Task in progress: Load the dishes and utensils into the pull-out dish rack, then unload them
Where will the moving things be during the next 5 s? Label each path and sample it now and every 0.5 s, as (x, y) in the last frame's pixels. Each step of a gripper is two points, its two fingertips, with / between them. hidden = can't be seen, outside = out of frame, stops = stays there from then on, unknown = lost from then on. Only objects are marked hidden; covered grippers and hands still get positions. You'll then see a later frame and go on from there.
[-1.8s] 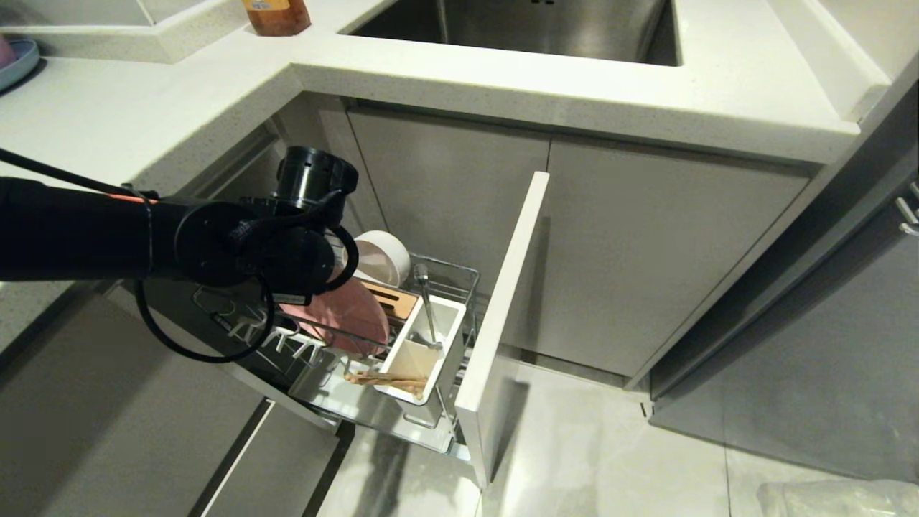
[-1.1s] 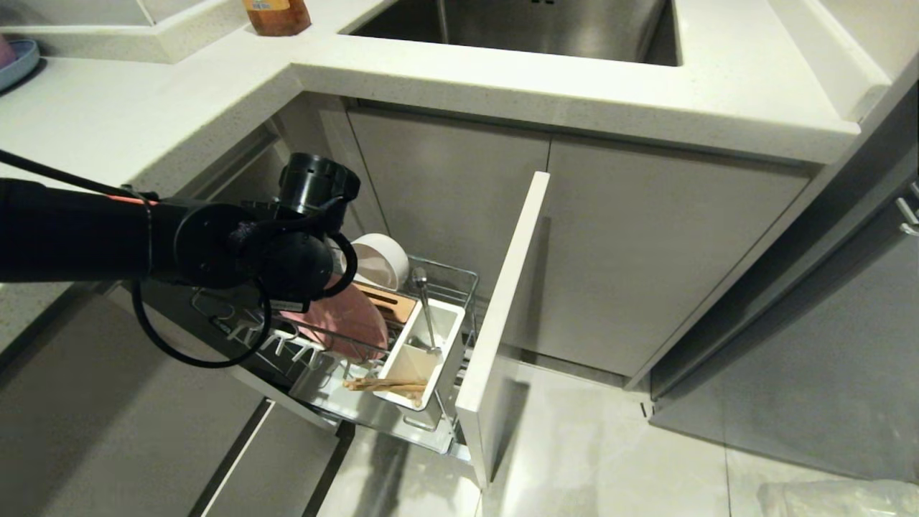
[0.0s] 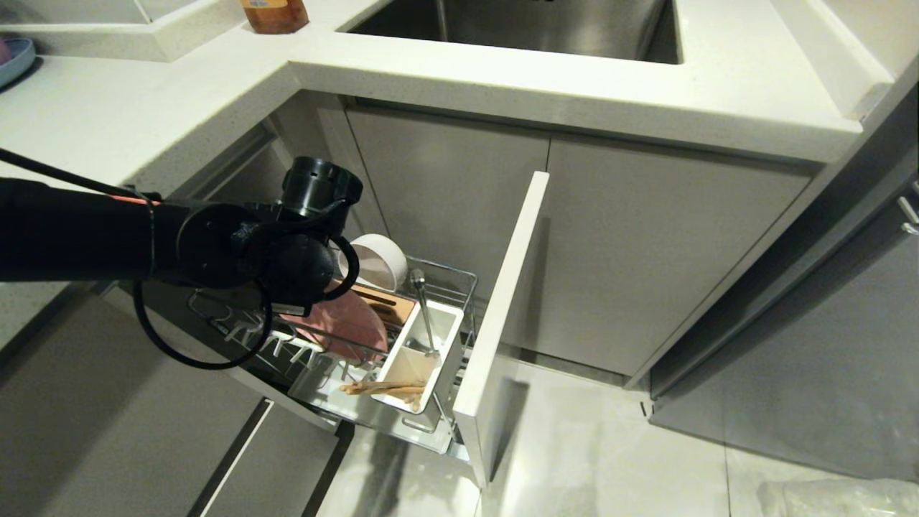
robot's left gripper: (287, 275)/(292, 257) (279, 293)/(296, 242) (270, 293)/(296, 224) (247, 245)/(266, 204) (135, 124)/(136, 122) outside outside outside outside outside outside

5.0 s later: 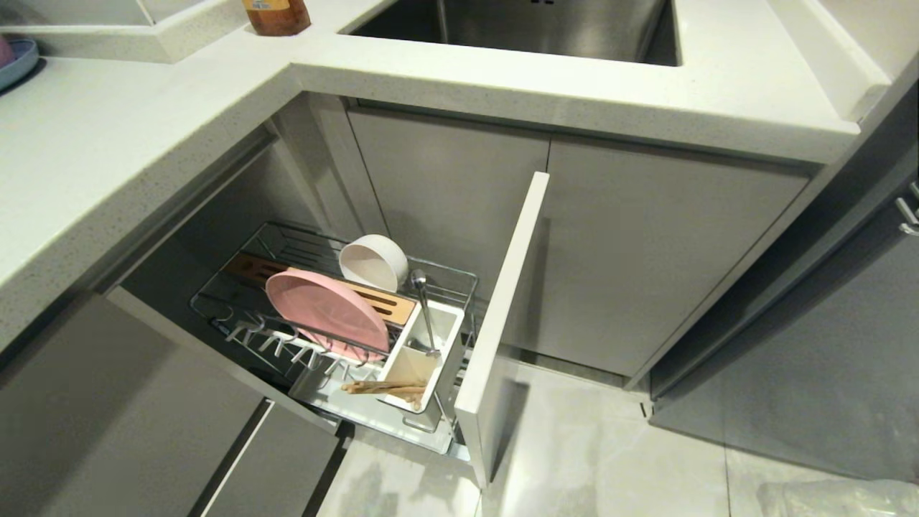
robot's left gripper: outside outside outside outside outside outside outside outside (58, 90)/(59, 88) (228, 191)/(230, 190) (304, 263)/(306, 262)

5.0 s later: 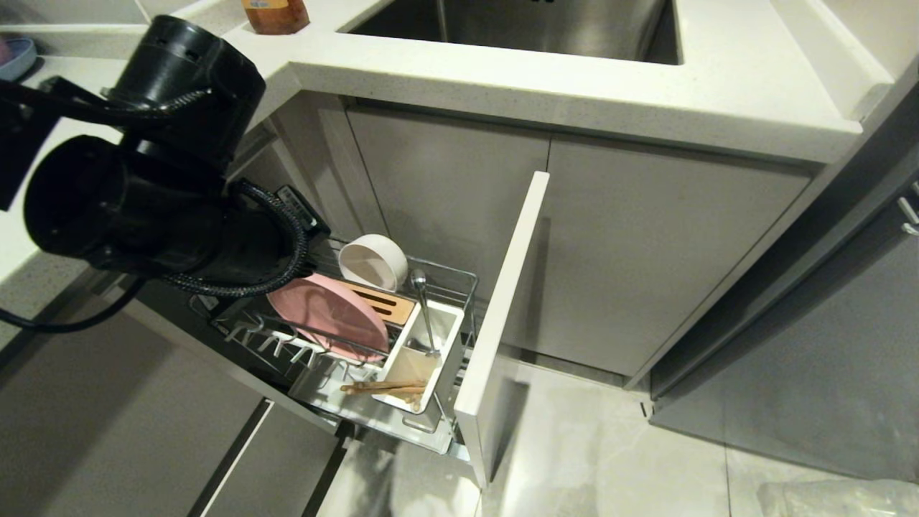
pink plate: (326, 313) (326, 313) (326, 313) (326, 313) (326, 313) (326, 313) (326, 313) (324, 313) (317, 309) (309, 299) (294, 277)
robot's left gripper: (304, 263)/(306, 262) (308, 278)/(309, 277) (308, 276)/(310, 275) (284, 289)/(327, 257) (283, 303)/(340, 260) (300, 313)/(358, 267) (301, 318)/(360, 272) (313, 309)/(350, 281) (327, 296)/(336, 289) (319, 283)/(328, 276) (313, 261)/(322, 254)

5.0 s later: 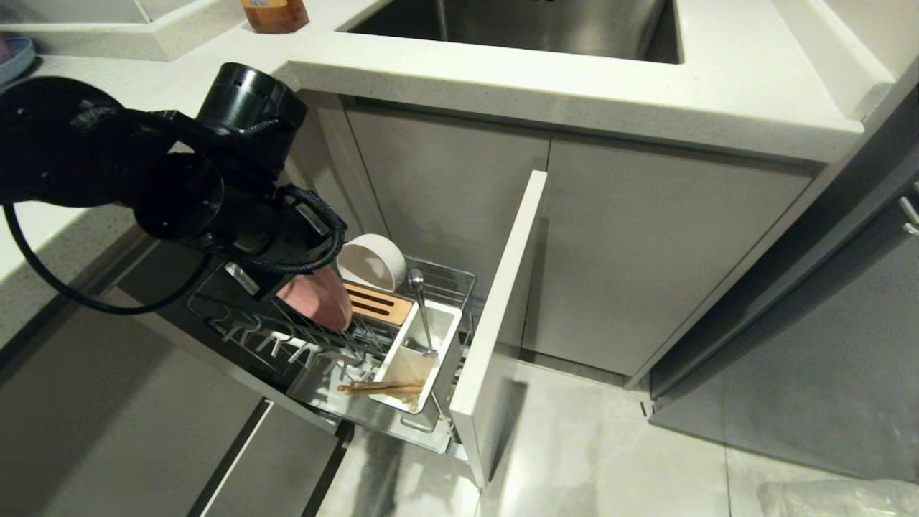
pink plate: (294, 277) (323, 277) (280, 204) hidden hidden hidden hidden hidden hidden (0, 144) (3, 151)
robot's left gripper: (313, 261)/(322, 254) (342, 264)/(351, 255) (284, 199)/(295, 189) (70, 104)/(83, 97) outside outside outside outside outside outside outside

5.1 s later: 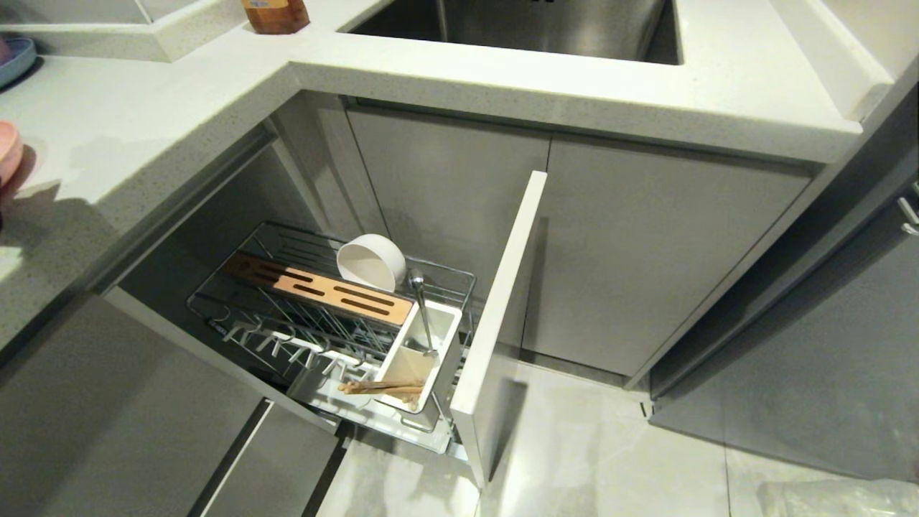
robot's left gripper: outside outside outside outside (117, 210)/(119, 208) (261, 240)/(262, 238) (314, 255)/(315, 254) (328, 262)/(329, 261) (325, 275)/(352, 245) (340, 273)/(377, 232) (349, 270)/(389, 227)

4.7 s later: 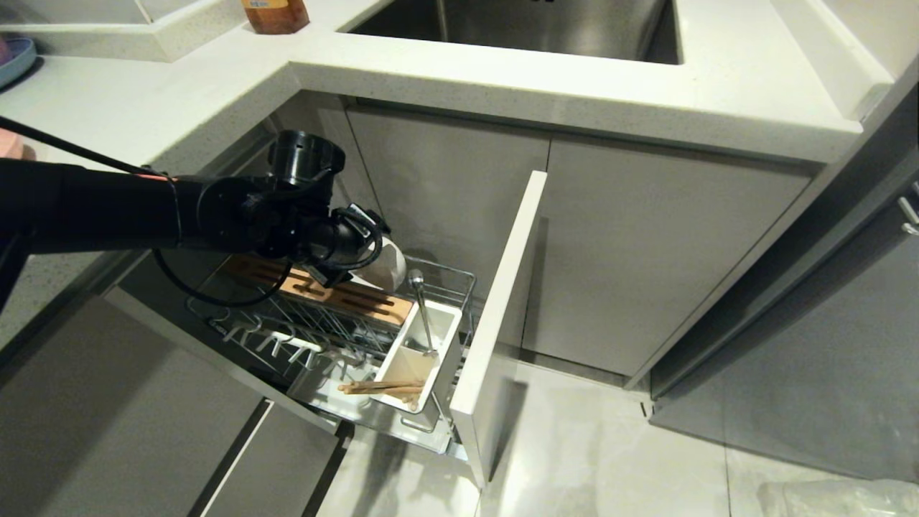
white bowl: (370, 263) (370, 263) (370, 262) (364, 256) (348, 248) (334, 240) (345, 244) (250, 195) (156, 145) (41, 114) hidden
robot's left gripper: (345, 271)/(383, 229) (351, 268)/(391, 225) (360, 266)/(390, 235) (373, 251)/(377, 247) (370, 243)/(373, 239) (360, 218)/(360, 217) (376, 225)/(376, 224) (339, 205)/(340, 204) (226, 154)/(227, 153) (19, 96)/(21, 96) outside

